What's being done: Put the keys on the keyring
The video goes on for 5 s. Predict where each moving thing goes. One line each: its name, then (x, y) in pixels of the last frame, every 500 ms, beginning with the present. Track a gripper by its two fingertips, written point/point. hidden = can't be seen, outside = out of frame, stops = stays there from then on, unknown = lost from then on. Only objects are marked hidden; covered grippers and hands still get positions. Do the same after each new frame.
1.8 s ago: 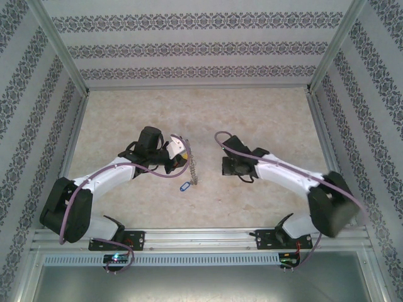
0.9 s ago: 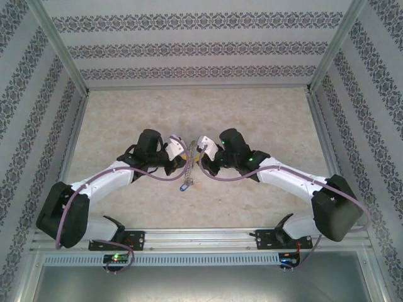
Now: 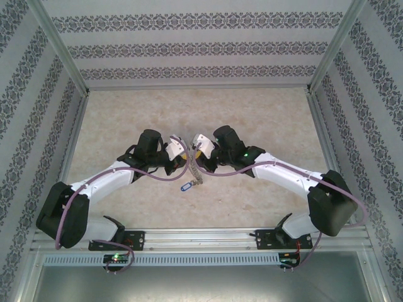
key with black tag: (193, 157) (192, 157) (191, 160) (193, 160) (196, 157) (196, 158) (197, 157) (197, 163) (198, 165) stops
robot's right gripper: (194, 159)/(194, 159) (193, 157)/(193, 157) (194, 157)/(194, 157) (194, 156)/(194, 156) (197, 154)/(197, 154) (197, 155)/(201, 152) (197, 156)/(199, 152) (197, 164)/(197, 156) (197, 164)/(197, 160) stops

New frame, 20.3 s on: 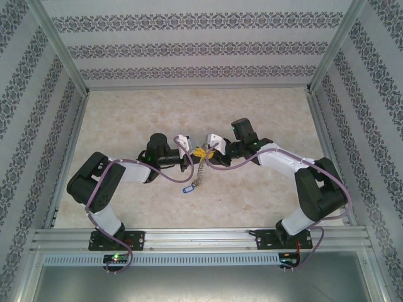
robot's right gripper: (205, 158)/(205, 156) (207, 157)/(207, 155) (207, 156)/(207, 156) (209, 156)/(209, 156) (209, 156)/(209, 156) (209, 157)/(209, 157) (209, 158)/(210, 156) (212, 158)/(212, 154) (212, 162)/(212, 157) (213, 158)/(215, 152) (210, 163)/(211, 157)

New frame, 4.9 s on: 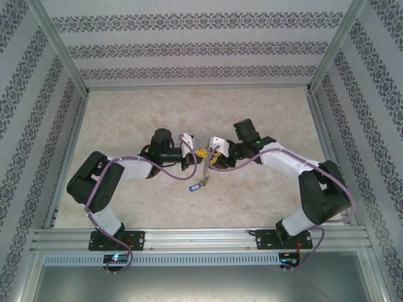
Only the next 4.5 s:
large metal keyring: (207, 162) (207, 162) (206, 162) (206, 162) (206, 162) (207, 162) (207, 162) (214, 163) (227, 165) (227, 165)
key with blue tag: (198, 186) (198, 186) (198, 186) (198, 186) (198, 186) (201, 186) (202, 186) (209, 184) (219, 183) (219, 183)
key with black tag: (210, 159) (209, 159) (208, 159) hidden hidden hidden hidden hidden (227, 160) (227, 160)
robot's left gripper: (207, 156)/(207, 156) (207, 156)/(207, 156) (207, 156)/(207, 156) (207, 155)/(207, 156) (207, 155)/(207, 156) (207, 156)/(207, 156) (207, 156)/(207, 156) (200, 146)/(201, 149) (183, 134)/(186, 138) (165, 127)/(178, 130)
robot's right gripper: (211, 163)/(212, 156) (210, 162)/(210, 158) (209, 161)/(209, 159) (211, 158)/(211, 157) (212, 156)/(212, 155) (212, 154)/(212, 152) (213, 151)/(213, 149) (210, 145)/(209, 143) (219, 130)/(223, 116) (233, 130)/(251, 130)

